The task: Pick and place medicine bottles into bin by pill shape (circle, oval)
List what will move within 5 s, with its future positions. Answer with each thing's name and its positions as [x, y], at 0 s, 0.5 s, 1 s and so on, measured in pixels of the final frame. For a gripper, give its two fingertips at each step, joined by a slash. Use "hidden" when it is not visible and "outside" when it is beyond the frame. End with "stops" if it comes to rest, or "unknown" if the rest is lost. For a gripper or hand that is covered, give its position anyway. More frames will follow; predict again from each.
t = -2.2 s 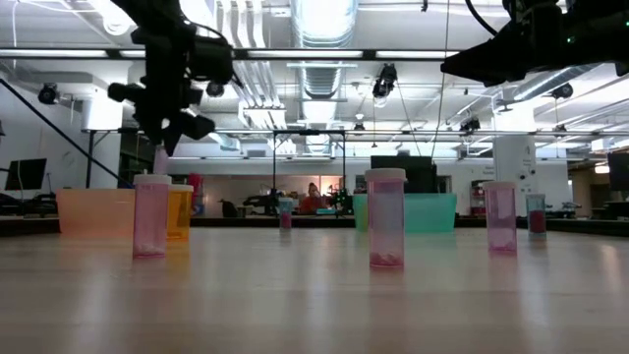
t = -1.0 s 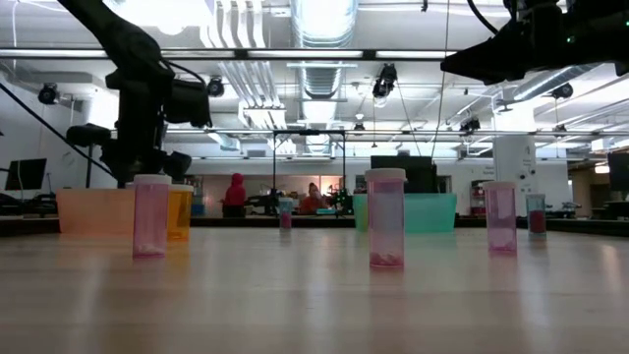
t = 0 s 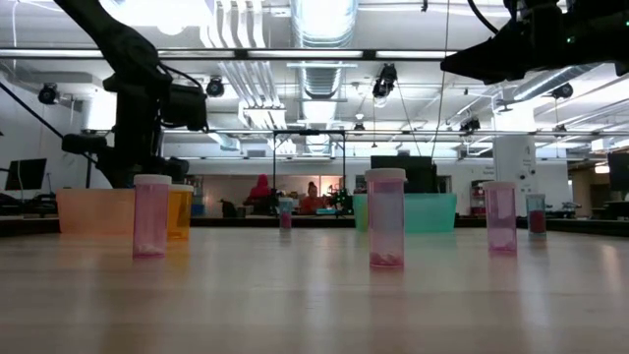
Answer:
robot's left gripper: [120, 196]/[132, 199] [119, 196]/[131, 199] [119, 196]/[131, 199] [114, 195]/[135, 200] [109, 181]/[133, 190] [146, 164]/[168, 170] [187, 149]/[208, 151] [252, 141]/[271, 136] [273, 168]/[291, 164] [278, 172]/[293, 171] [284, 144]/[295, 148]
robot's right gripper: [445, 62]/[440, 67] [445, 62]/[440, 67] [445, 62]/[440, 67] [445, 62]/[440, 67] [445, 62]/[440, 67] [445, 62]/[440, 66] [445, 62]/[440, 66] [445, 62]/[440, 66] [445, 63]/[440, 67] [441, 69]/[440, 75] [390, 66]/[397, 71]

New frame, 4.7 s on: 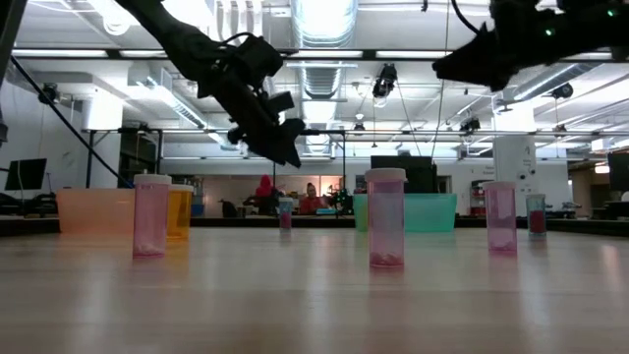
blue bottle with red pills: [285, 213] [285, 213] [285, 213] [284, 213] [290, 215] [316, 224] [316, 224] [316, 224] [314, 224] [318, 203] [333, 149]
robot's left gripper: [284, 163]/[296, 165] [281, 137]/[291, 142] [266, 117]/[275, 122] [263, 116]/[273, 121] [262, 118]/[272, 123] [263, 117]/[272, 122] [263, 117]/[272, 122] [263, 117]/[272, 122] [263, 117]/[272, 122] [263, 117]/[272, 122] [274, 111]/[282, 115]
robot's right gripper: [431, 67]/[433, 74] [368, 87]/[376, 89] [314, 127]/[322, 128] [289, 169]/[300, 170] [279, 198]/[297, 199] [298, 185]/[304, 186] [301, 205]/[302, 204] [305, 218]/[306, 216] [308, 230]/[310, 228] [306, 217]/[307, 216] [328, 153]/[329, 154]

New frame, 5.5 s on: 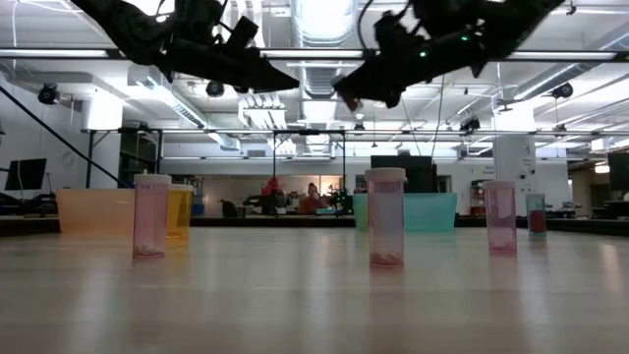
blue bottle with red pills: [348, 95] [362, 70] [367, 60] [368, 55] [368, 52] [369, 52] [369, 55] [370, 71] [371, 88] stops
robot's left gripper: [294, 87]/[298, 85] [312, 74]/[312, 65] [349, 86]/[349, 70] [372, 70]/[373, 53] [379, 64]/[379, 50] [378, 61]/[378, 56] [376, 69]/[376, 63] [376, 103]/[377, 98] [375, 107]/[376, 103] stops
robot's right gripper: [337, 86]/[339, 90] [356, 59]/[357, 64] [356, 49]/[356, 55] [356, 45]/[356, 51] [357, 40]/[357, 46] [358, 35]/[358, 42] [356, 40]/[357, 53] [367, 52]/[368, 67] [370, 69]/[371, 80] [363, 71]/[365, 82] [363, 77]/[364, 81]

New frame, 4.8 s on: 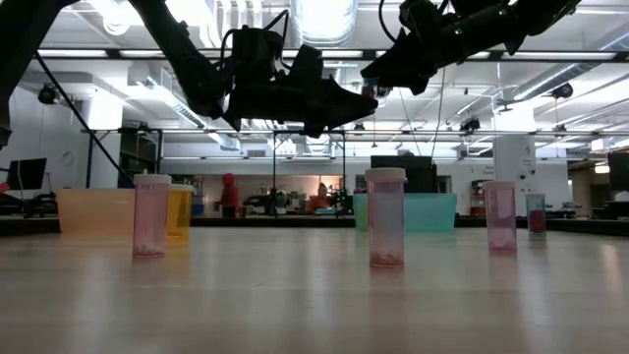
blue bottle with red pills: [370, 91] [372, 97] [382, 118] [401, 145] [408, 153] [416, 162] [409, 148] [397, 129] [386, 154] [386, 160] [406, 173]
robot's left gripper: [375, 109]/[376, 105] [373, 112]/[376, 105] [359, 108]/[364, 100] [346, 100]/[352, 92] stops
robot's right gripper: [363, 75]/[364, 81] [364, 79]/[365, 84] [375, 103]/[378, 106] [398, 139]/[403, 141] [409, 148]/[415, 150] [410, 150]/[416, 152] [410, 150]/[416, 152] [391, 115]/[396, 117] [380, 142]/[386, 144] [380, 147]/[385, 149] [399, 163]/[405, 162]

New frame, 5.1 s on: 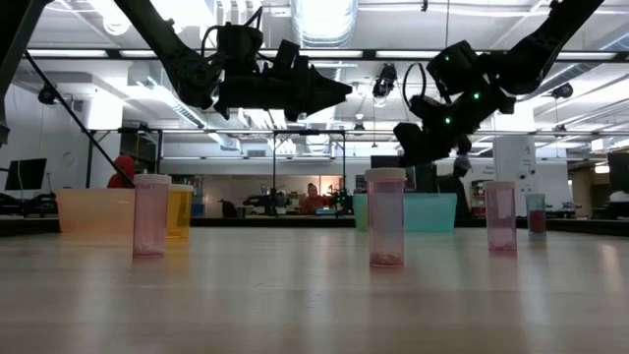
blue bottle with red pills: [409, 175] [413, 196] hidden hidden hidden hidden hidden hidden hidden hidden hidden
robot's left gripper: [345, 99]/[350, 91] [345, 98]/[350, 91] [345, 98]/[350, 91] [345, 98]/[350, 91] [345, 98]/[350, 91] [345, 98]/[350, 91] [345, 98]/[351, 91] [345, 98]/[350, 91] [356, 92]/[360, 80] [367, 81]/[370, 62] [370, 82]/[374, 61]
robot's right gripper: [401, 167]/[407, 166] [398, 188]/[404, 187] [399, 195]/[405, 194] [400, 195]/[406, 194] [402, 198]/[408, 197] [401, 199]/[410, 198] [398, 190]/[410, 189] [402, 133]/[412, 135] [408, 96]/[412, 100] [412, 100]/[414, 102] [416, 109]/[417, 111]

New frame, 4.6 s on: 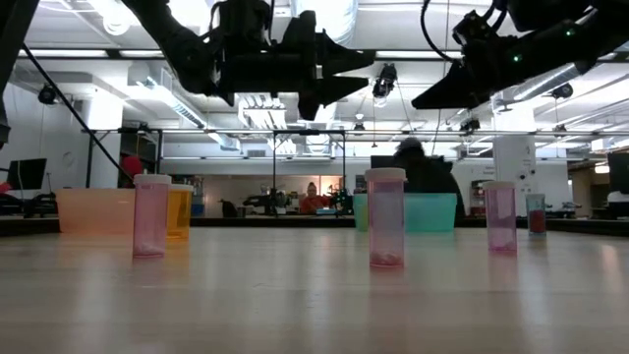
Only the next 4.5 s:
orange pill bottle: [175, 212] [175, 212] [175, 212] [175, 212] [175, 212] [177, 211] [180, 209] [183, 207] [228, 191] [283, 173]
robot's left gripper: [368, 81]/[372, 62] [370, 104]/[377, 80] [246, 160]/[264, 144] [166, 161]/[191, 151] [154, 171]/[177, 169] [156, 193]/[180, 196] [157, 205]/[179, 209] [172, 199]/[186, 201] [207, 193]/[223, 191] [276, 162]/[291, 157]

